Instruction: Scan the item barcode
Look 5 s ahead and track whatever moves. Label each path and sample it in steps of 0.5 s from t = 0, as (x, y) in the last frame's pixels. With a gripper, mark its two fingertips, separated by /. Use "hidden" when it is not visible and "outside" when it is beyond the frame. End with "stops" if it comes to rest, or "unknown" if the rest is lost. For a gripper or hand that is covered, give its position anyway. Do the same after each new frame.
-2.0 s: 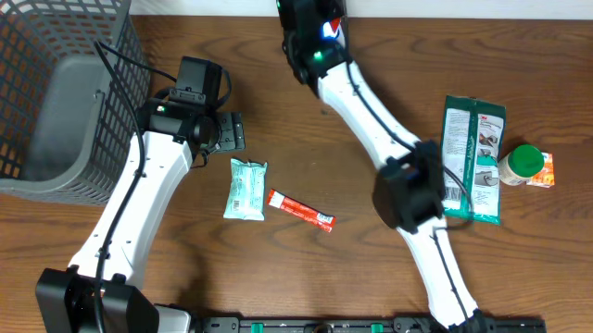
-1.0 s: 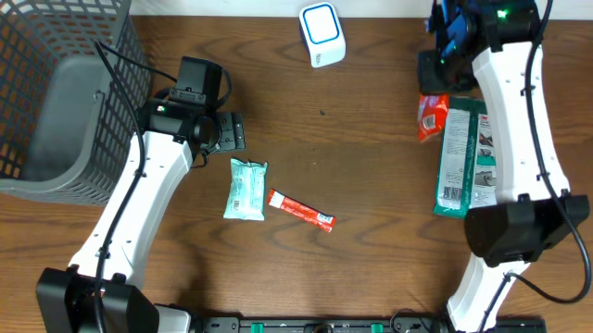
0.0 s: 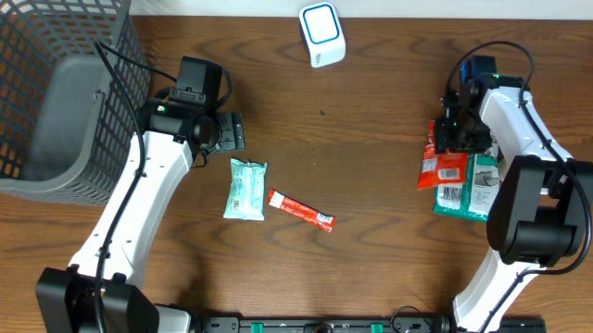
robot's left gripper: (192, 140)/(233, 135) (192, 139)/(233, 135) (192, 140)/(233, 135) (192, 140)/(233, 135) (192, 140)/(233, 135) (192, 140)/(233, 135) (192, 140)/(233, 135) (210, 145)/(214, 144) (210, 167)/(212, 167) (217, 177)/(219, 177) (237, 184)/(238, 184)
robot's right gripper: (437, 151)/(461, 151) (440, 149)/(471, 150) (371, 143)/(398, 147) (300, 176)/(326, 167) (251, 185)/(279, 175) (245, 176)/(274, 172) (246, 180)/(281, 175) (245, 182)/(279, 177) (250, 181)/(276, 178) (253, 181)/(273, 178) (258, 186)/(276, 183)

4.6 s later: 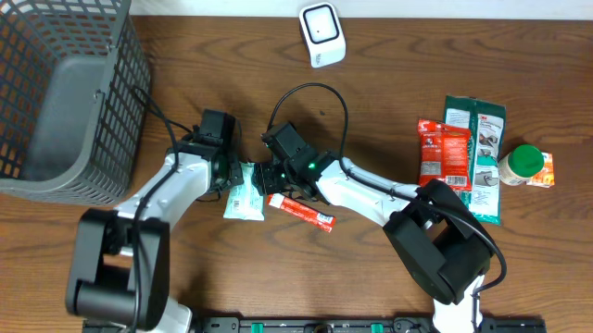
mint green wipes pack: (246, 190) (249, 193) (254, 191) (260, 184) (260, 184) (260, 184) (258, 183) (257, 184) (252, 184) stops
robot's left gripper: (221, 180)/(222, 180) (238, 184)/(240, 184) (237, 182)/(240, 181) (231, 181)/(240, 179) (236, 175)/(243, 172) (239, 179)/(246, 177) (236, 179)/(243, 177) (231, 179)/(238, 177) stops
robot's right gripper: (253, 181)/(274, 178) (259, 189)/(277, 187) (260, 179)/(264, 178) (257, 166)/(270, 163) (270, 170)/(283, 169) (270, 175)/(284, 173) (262, 179)/(277, 177) (254, 185)/(265, 182) (252, 183)/(261, 181) (246, 187)/(254, 185) (248, 185)/(255, 183)

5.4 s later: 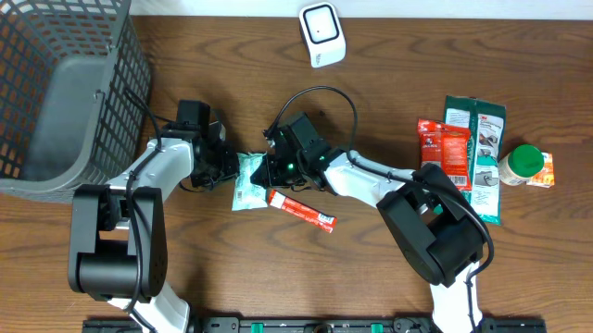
mint green wipes pack: (251, 181) (256, 184) (291, 172) (338, 123) (335, 89) hidden (326, 8) (313, 10) (295, 11) hidden hidden
robot's left gripper: (230, 177)/(237, 175) (197, 151)/(221, 144) (164, 147)/(202, 135) stops
robot's right gripper: (253, 180)/(253, 180) (257, 183)/(257, 183) (293, 170)/(293, 170) (338, 121)/(338, 121) (350, 81)/(350, 80) (311, 33)/(311, 33) outside (313, 7)/(313, 7) (306, 15)/(306, 15) (311, 12)/(311, 11) (311, 20)/(311, 20)

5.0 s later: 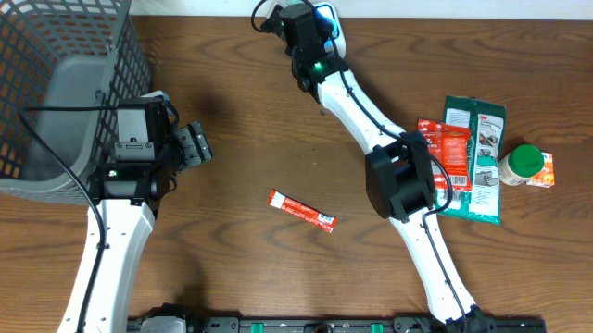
mint green wipes pack: hidden hidden hidden (426, 105) (463, 146) (484, 168) stops
red stick sachet: (302, 211) (302, 211) (302, 211) (302, 211) (302, 211) (302, 211) (302, 211) (302, 208) (303, 203) (304, 197) (311, 188)
robot's right gripper: (311, 20)/(311, 20) (315, 17)/(315, 17) (368, 44)/(368, 43) (432, 94)/(432, 94) (468, 146)/(468, 146) (456, 150)/(500, 159) (423, 137)/(459, 146) (336, 160)/(361, 152) (298, 210)/(315, 189) (315, 211)/(319, 205) (317, 194)/(322, 189)

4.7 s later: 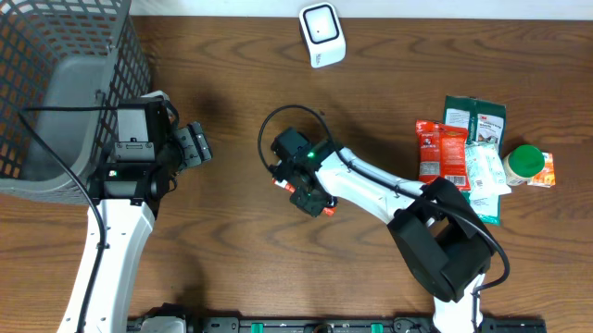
red stick sachet: (304, 195) (316, 183) (314, 184) (301, 175) (289, 165) (276, 155) (275, 152) (274, 149) (272, 146) (272, 145) (282, 143)
robot's left gripper: (163, 147)/(201, 135) (163, 147)/(201, 135) (167, 151)/(205, 139) (211, 162)/(244, 153) (250, 148)/(275, 143) (260, 145)/(284, 139) (264, 140)/(282, 135) (264, 137)/(280, 132) (273, 136)/(278, 134) (276, 133)/(278, 132) (292, 132)/(293, 131)
robot's right gripper: (312, 202)/(315, 198) (316, 195)/(326, 187) (319, 193)/(320, 192) (308, 192)/(308, 192) (292, 191)/(292, 191) (279, 167)/(279, 167) (277, 161)/(277, 161) (275, 159)/(275, 159) (274, 159)/(274, 159) (272, 158)/(282, 157) (306, 143)/(304, 149)

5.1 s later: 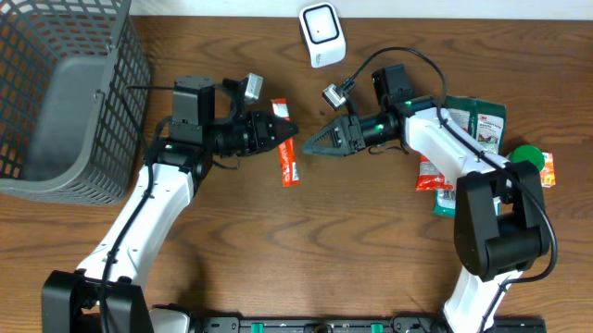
red stick sachet: (285, 142) (287, 142) (288, 143) (289, 144) (287, 142) (292, 142) (320, 142) (348, 142) (347, 139) hidden hidden
robot's left gripper: (296, 128)/(297, 128) (299, 128)/(300, 128) (303, 131)/(303, 131) (303, 131)/(303, 131) (298, 128)/(300, 127) (277, 123)/(299, 114) (240, 153)/(268, 141) (227, 162)/(257, 152) (219, 164)/(250, 154) stops
robot's right gripper: (305, 145)/(303, 149) (288, 160)/(286, 161) (288, 160)/(286, 160) (287, 158)/(286, 158) (287, 157)/(286, 157) (288, 158)/(288, 158) (318, 157)/(318, 157) (351, 154)/(351, 154) (352, 145)/(352, 145) (357, 151)/(357, 151) (350, 156)/(351, 156)

